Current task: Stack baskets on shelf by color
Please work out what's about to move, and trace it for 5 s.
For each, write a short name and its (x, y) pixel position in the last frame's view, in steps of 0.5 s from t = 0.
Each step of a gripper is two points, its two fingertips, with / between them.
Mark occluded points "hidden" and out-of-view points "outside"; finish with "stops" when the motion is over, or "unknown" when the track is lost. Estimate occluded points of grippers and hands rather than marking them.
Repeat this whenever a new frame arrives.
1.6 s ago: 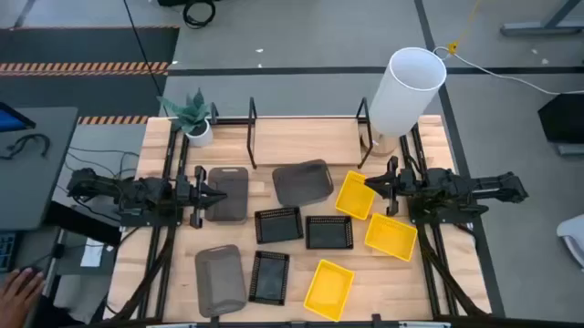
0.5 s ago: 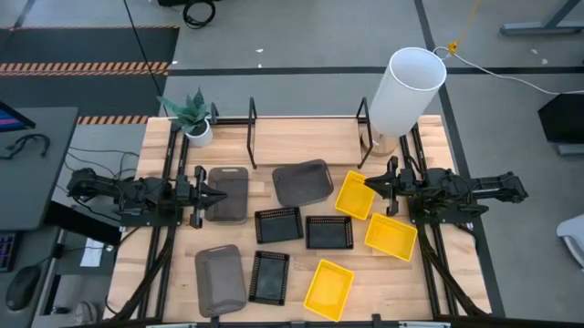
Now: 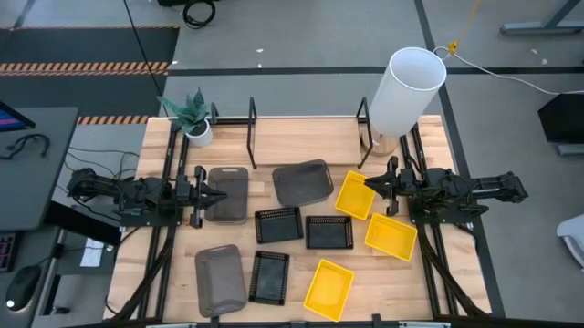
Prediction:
gray plastic basket: (226, 195) (226, 195) (226, 195) (226, 195) (226, 195) (226, 195) (226, 196) (224, 199) (234, 195) (259, 187) (285, 179)
robot's left gripper: (227, 194)/(227, 196) (227, 205)/(226, 207) (223, 222)/(223, 222) (239, 203)/(239, 203) (220, 185)/(225, 190) (205, 184)/(215, 188) (209, 190)/(216, 192) (212, 193)/(212, 193) (229, 180)/(229, 180) (283, 156)/(283, 156) (299, 156)/(300, 156)

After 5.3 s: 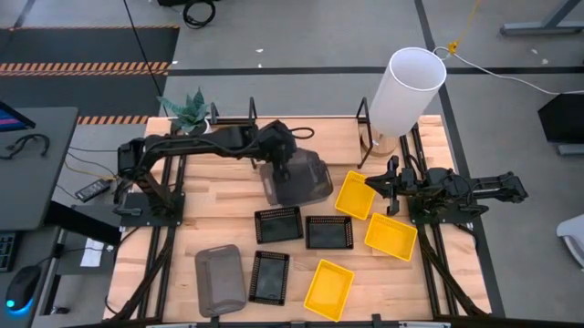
gray plastic basket: (292, 178) (266, 189) (271, 191) stops
gray plastic basket: (302, 183) (274, 193) stops
gray plastic basket: (221, 280) (221, 280) (221, 280) (221, 280) (221, 280) (221, 280) (222, 280) (222, 279) (224, 277) (232, 261) (229, 248)
black perforated basket: (269, 278) (269, 278) (269, 278) (269, 278) (269, 278) (269, 278) (269, 278) (270, 278) (271, 278) (295, 273) (298, 274)
yellow plastic basket: (328, 290) (328, 290) (328, 290) (328, 290) (328, 290) (328, 290) (328, 290) (328, 290) (328, 290) (342, 294) (354, 302)
robot's left gripper: (292, 156)/(292, 156) (269, 168)/(269, 168) (268, 166)/(269, 171) (260, 184)/(257, 190) (245, 212)/(245, 224) (218, 232)/(220, 238) (202, 245)/(202, 245) (198, 248)/(205, 253) (201, 250)/(208, 257) (207, 249)/(208, 249) (213, 226)/(213, 226)

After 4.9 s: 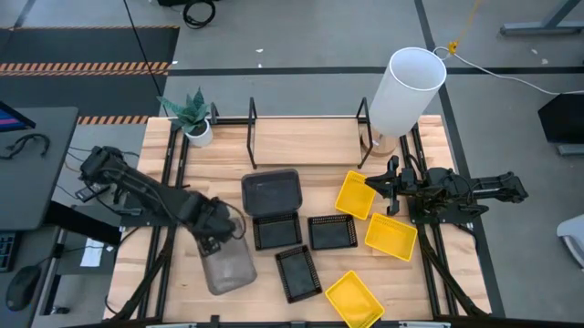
gray plastic basket: (271, 192) (271, 192) (271, 192) (267, 193) (258, 196) (250, 199) (246, 200) (246, 200) (246, 200) (245, 199) (238, 198)
gray plastic basket: (272, 193) (272, 193) (272, 193) (268, 195) (258, 198) (250, 200) (246, 201) (246, 201) (246, 201) (245, 201) (238, 200)
gray plastic basket: (225, 256) (244, 214) (254, 185) (255, 184) (255, 192) (248, 194) (245, 195) (245, 195) (245, 195) (244, 194) (234, 195)
robot's left gripper: (206, 231)/(206, 231) (241, 177)/(241, 177) (265, 145)/(265, 145) (275, 158)/(275, 159) (274, 177)/(274, 177) (272, 177)/(267, 179) (252, 160)/(251, 167) (244, 159)/(245, 171) (248, 166)/(248, 177) (247, 174)/(247, 174) (234, 173)/(234, 173)

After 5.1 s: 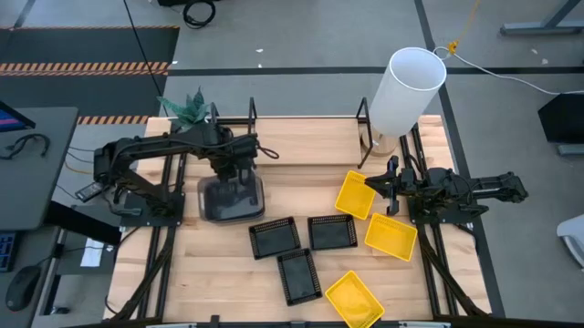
gray plastic basket: (235, 199) (230, 201) (230, 201) (230, 201) (230, 201) (231, 198) (253, 190) (272, 164) (281, 156) (283, 151) (281, 135)
gray plastic basket: (235, 200) (230, 203) (230, 203) (230, 203) (230, 203) (232, 200) (254, 190) (273, 166) (281, 158) (283, 152) (282, 137)
gray plastic basket: (230, 196) (229, 200) (229, 200) (229, 200) (229, 200) (230, 196) (253, 188) (271, 162) (281, 154) (283, 148) (280, 132)
robot's left gripper: (232, 174)/(232, 174) (230, 174)/(230, 182) (216, 195)/(210, 204) (204, 201)/(193, 209) (212, 209)/(204, 213) (211, 218)/(210, 219) (236, 213)/(236, 213) (263, 193)/(263, 194) (278, 187)/(278, 188) (285, 183)/(285, 184) (287, 157)/(287, 157)

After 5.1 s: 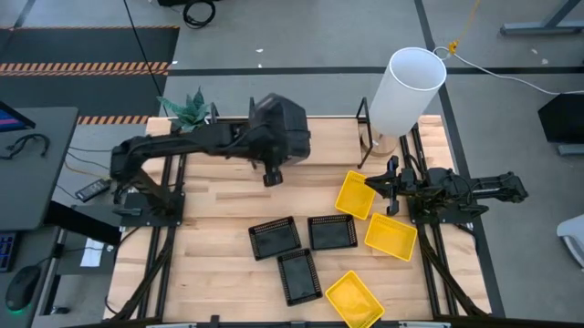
gray plastic basket: (280, 131) (276, 132) (271, 132) (266, 132) (262, 133) (258, 136) (258, 138) stops
gray plastic basket: (281, 133) (276, 134) (271, 134) (266, 134) (262, 135) (258, 137) (258, 140) stops
gray plastic basket: (279, 128) (276, 129) (271, 129) (266, 129) (262, 131) (258, 133) stops
wooden shelf with black frame: (307, 140) (307, 140) (303, 143) (300, 144) (297, 145) (292, 147) stops
robot's left gripper: (287, 156)/(287, 157) (281, 156)/(281, 156) (276, 156)/(276, 156) (270, 156)/(270, 156) (266, 157)/(266, 158) (261, 158)/(261, 160) (261, 156)/(260, 163) (251, 156)/(251, 161) (245, 161)/(245, 163) (246, 157)/(246, 163) (266, 155)/(265, 165)

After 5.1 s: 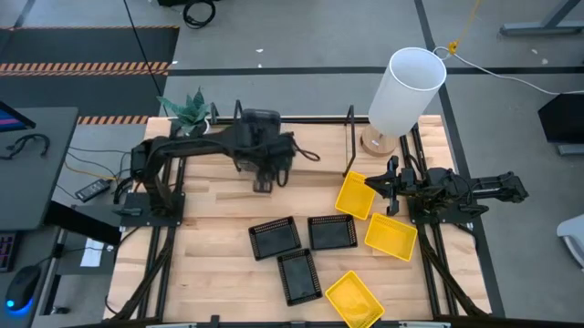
black perforated basket: (332, 232) (332, 232) (332, 232) (332, 232) (332, 232) (331, 228) (331, 225) (321, 234) (299, 263) (286, 257) (275, 243)
robot's left gripper: (276, 162)/(274, 173) (298, 202)/(292, 210) (314, 223)/(305, 227) (315, 222)/(306, 226) (315, 220)/(306, 224) (313, 225)/(304, 229) (308, 227)/(308, 227) (302, 228)/(302, 228) (272, 270)/(272, 270) (253, 256)/(253, 256) (247, 242)/(247, 242)

